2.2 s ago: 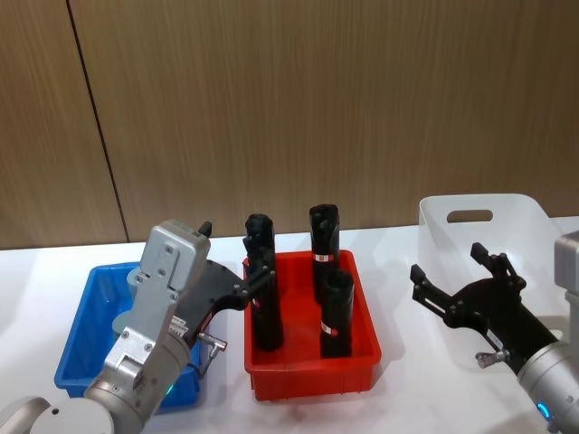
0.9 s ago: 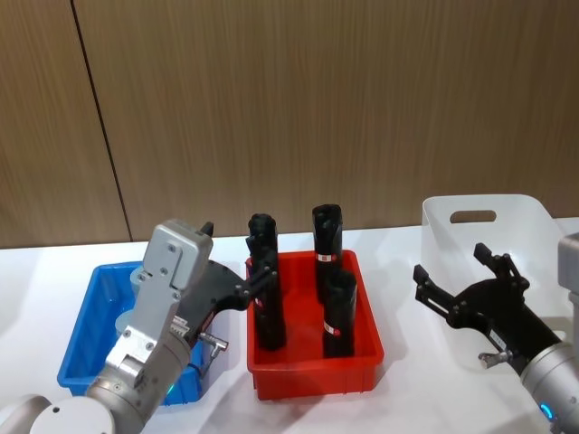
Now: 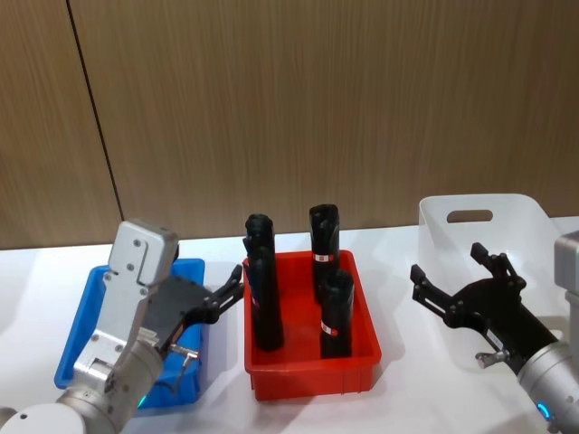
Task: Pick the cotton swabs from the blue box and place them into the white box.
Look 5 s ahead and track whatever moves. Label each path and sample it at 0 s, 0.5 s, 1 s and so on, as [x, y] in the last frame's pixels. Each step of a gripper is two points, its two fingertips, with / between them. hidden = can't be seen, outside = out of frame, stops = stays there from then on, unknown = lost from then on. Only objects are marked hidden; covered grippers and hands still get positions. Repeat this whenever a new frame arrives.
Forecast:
cotton swab jar with blue lid: hidden [136, 341] [136, 341] [136, 341] [139, 340] [139, 339] [139, 339] [135, 327] [146, 291] [181, 266] [222, 261]
robot's left gripper: [177, 253]/[237, 274] [128, 279]/[189, 290] [100, 303]/[158, 306] [97, 318]/[152, 317] [103, 322]/[155, 320] [112, 325]/[162, 323] [123, 326]/[159, 325] [119, 313]/[154, 313] [130, 277]/[166, 282] [164, 246]/[199, 258] [207, 236]/[239, 254]

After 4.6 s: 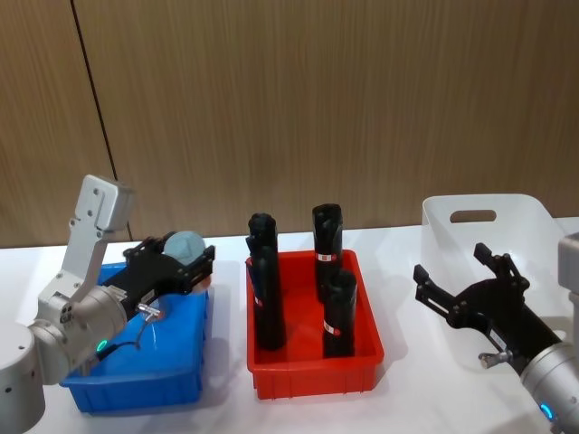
cotton swab jar with blue lid: [188, 260] [231, 261] [270, 272] [297, 287] [306, 296] [308, 297] [308, 297] [307, 297] [306, 297] [306, 297] [302, 294]
robot's left gripper: [170, 243]/[205, 256] [217, 235]/[248, 255] [263, 245]/[289, 272] [298, 260]/[318, 293] [301, 264]/[319, 297] stops
robot's right gripper: [416, 267]/[474, 246] [416, 267]/[474, 246] [416, 267]/[474, 246] [416, 267]/[474, 246] [416, 267]/[474, 246] [406, 270]/[462, 243] [387, 281]/[436, 245] [369, 305]/[406, 258] [344, 343]/[370, 287] [321, 346]/[345, 289] [310, 323]/[337, 268]

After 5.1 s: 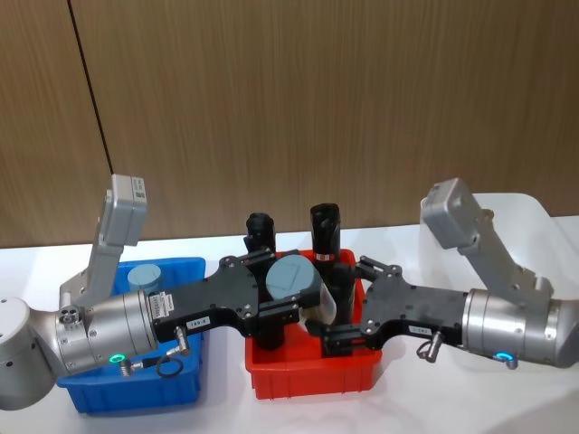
cotton swab jar with blue lid: [301, 293] [303, 296] [303, 298] [300, 298] [300, 298] [299, 298] [301, 293] [307, 286] [334, 270] [389, 245] [448, 228]
robot's left gripper: [299, 264]/[316, 297] [302, 267]/[319, 301] [301, 266]/[318, 300] [301, 266]/[318, 299] [301, 265]/[318, 299] [301, 265]/[318, 299] [300, 265]/[317, 299] [296, 259]/[320, 308] stops
robot's right gripper: [308, 321]/[335, 267] [299, 327]/[324, 271] [298, 341]/[319, 281] [296, 342]/[317, 282] [289, 344]/[310, 284] [282, 339]/[304, 282] [282, 323]/[298, 285] [286, 315]/[303, 277] [313, 298]/[332, 263] [367, 267]/[389, 238] [429, 243]/[455, 220]

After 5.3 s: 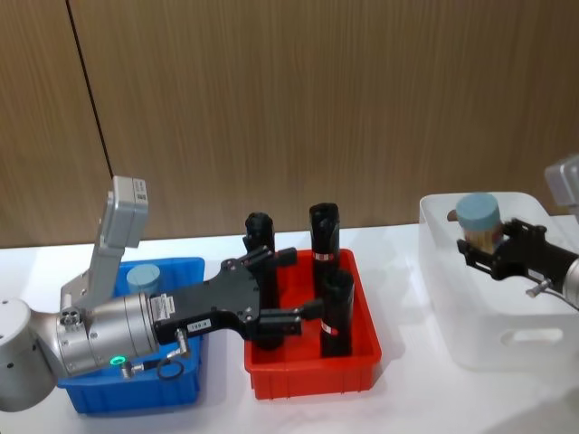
cotton swab jar with blue lid: [481, 224] [486, 297] [503, 296] [489, 297] stops
robot's left gripper: [296, 259]/[320, 308] [296, 259]/[320, 308] [296, 259]/[320, 308] [292, 257]/[322, 304] [282, 254]/[320, 296] [268, 249]/[312, 287] [250, 242]/[300, 277] [229, 237]/[283, 267] [210, 231]/[269, 258] stops
robot's right gripper: [461, 241]/[488, 222] [474, 253]/[512, 229] [477, 256]/[519, 230] [461, 259]/[504, 233] [439, 265]/[485, 239] [422, 268]/[473, 244] [416, 267]/[472, 245] [416, 267]/[474, 246] [416, 267]/[474, 246] [416, 267]/[474, 246] [405, 274]/[460, 251]

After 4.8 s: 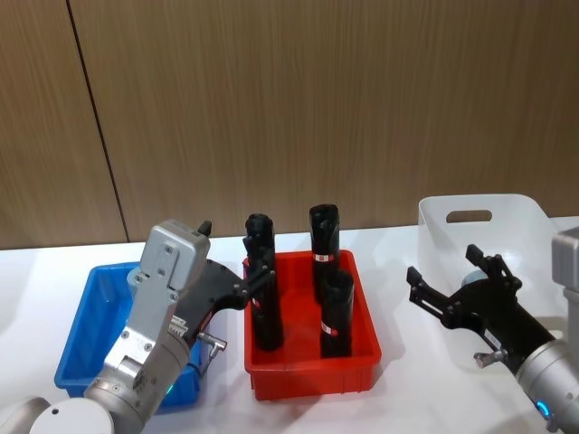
black garbage bag roll: [337, 314] [337, 314] [337, 314] [337, 314] [336, 314] [333, 314] [331, 308] [362, 269] [414, 211] [467, 176] [498, 183]
robot's right gripper: [412, 269]/[470, 248] [389, 285]/[440, 261] [353, 299]/[396, 273] [328, 301]/[369, 275] [315, 299]/[355, 273] [309, 293]/[339, 274] [310, 282]/[329, 269] [333, 236]/[350, 225] [395, 170]/[413, 161] [458, 134]/[478, 126] [489, 147]/[509, 140]

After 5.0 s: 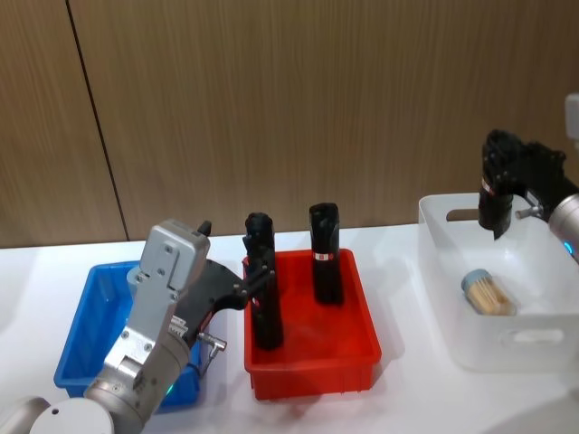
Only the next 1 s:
cotton swab jar with blue lid: [489, 295] [513, 298] [534, 290]
black garbage bag roll: [498, 183] [495, 292] [486, 298]
robot's right gripper: [489, 147]/[509, 140] [485, 161]/[526, 147] [481, 166]/[534, 147]

